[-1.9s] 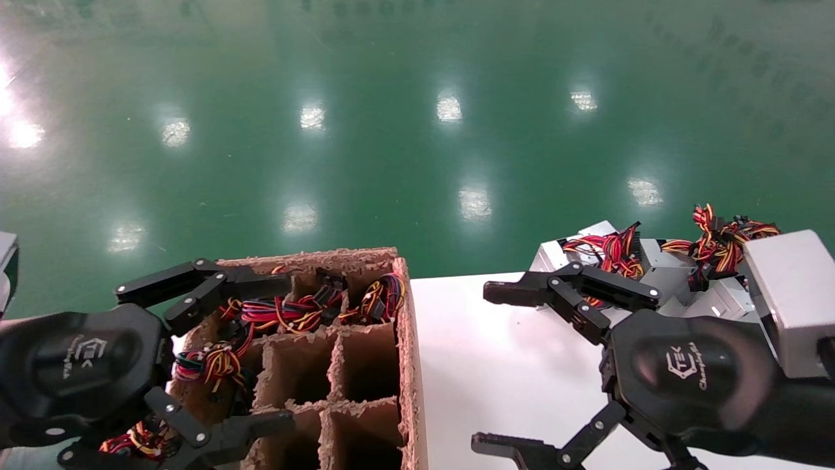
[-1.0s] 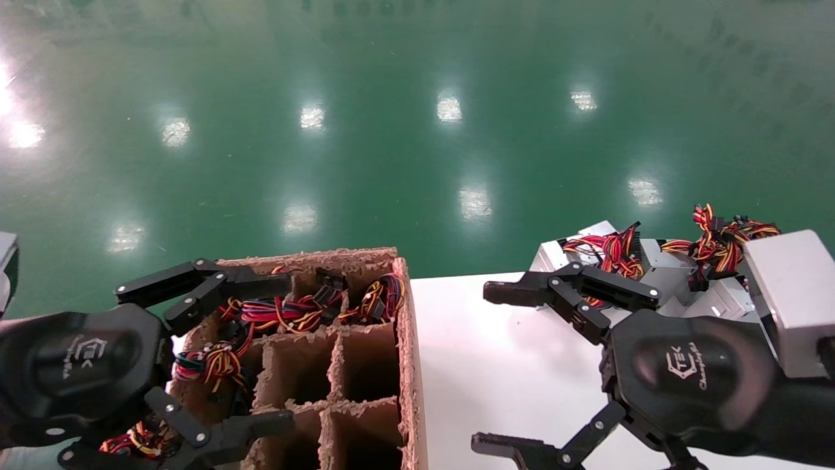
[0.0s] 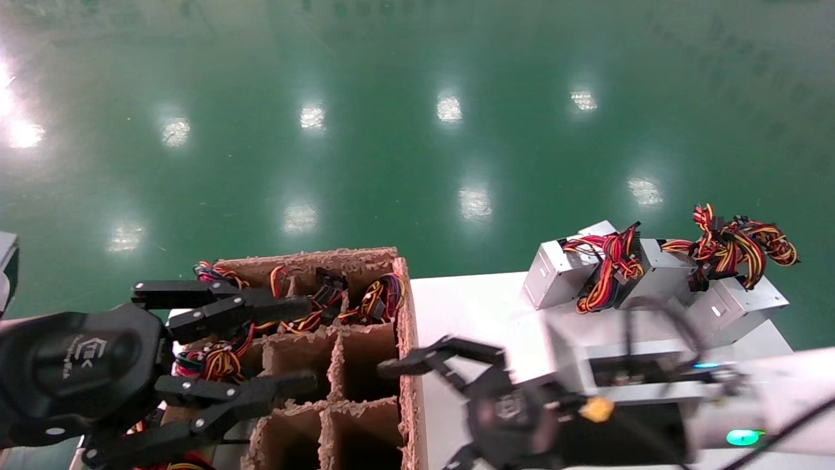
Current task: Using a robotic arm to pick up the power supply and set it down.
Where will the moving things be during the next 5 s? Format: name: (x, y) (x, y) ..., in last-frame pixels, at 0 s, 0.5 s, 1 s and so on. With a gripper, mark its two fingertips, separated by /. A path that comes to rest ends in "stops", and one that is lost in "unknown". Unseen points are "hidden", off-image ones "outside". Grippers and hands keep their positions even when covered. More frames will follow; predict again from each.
grey power supply with cables: hidden hidden hidden hidden hidden hidden hidden hidden hidden (526, 339) (666, 332)
robot's left gripper: (307, 391)/(305, 307) (315, 361)/(314, 330) (316, 349)/(316, 341) stops
robot's right gripper: outside/(403, 377) outside/(313, 447) outside outside outside outside outside outside (366, 286)/(368, 275) (600, 156)/(602, 151) (782, 176)/(785, 174)

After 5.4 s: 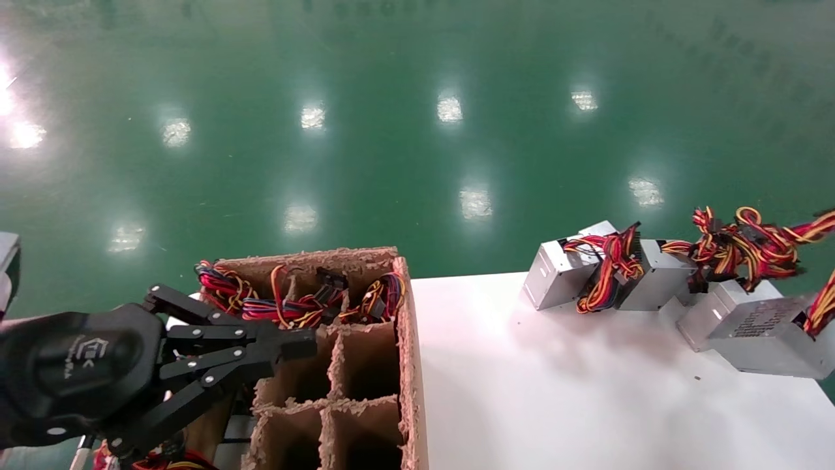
grey power supply with cables: (778, 326) (764, 320) (750, 313) (731, 307) (695, 299) (672, 294) (671, 291) (671, 292) (670, 297) stops
robot's right gripper: outside outside outside (814, 229)/(818, 229) (752, 228)/(756, 228) (730, 216)/(733, 216) (730, 214)/(733, 214) (735, 211)/(739, 212) (733, 221)/(736, 221) (724, 227)/(728, 228) (731, 212)/(741, 212)

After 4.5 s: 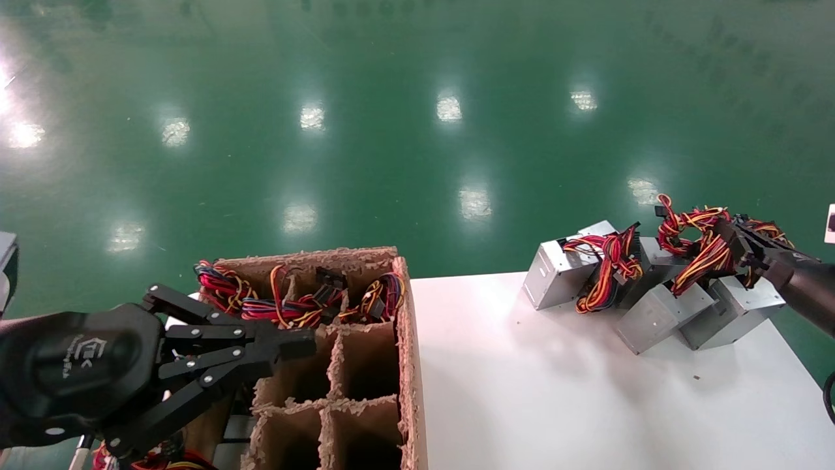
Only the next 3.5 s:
robot's left gripper: (316, 348)/(316, 342) (316, 348)/(316, 342) (316, 348)/(316, 342) (316, 348)/(316, 342) (316, 349)/(316, 341) (315, 361)/(314, 330) (306, 393)/(304, 305) (295, 415)/(293, 291)
robot's right gripper: (724, 227)/(728, 228) (731, 212)/(741, 212) (733, 171)/(763, 169) (677, 152)/(718, 139) (613, 166)/(649, 137) (550, 238)/(575, 180) (503, 394)/(512, 288) (497, 451)/(500, 327)

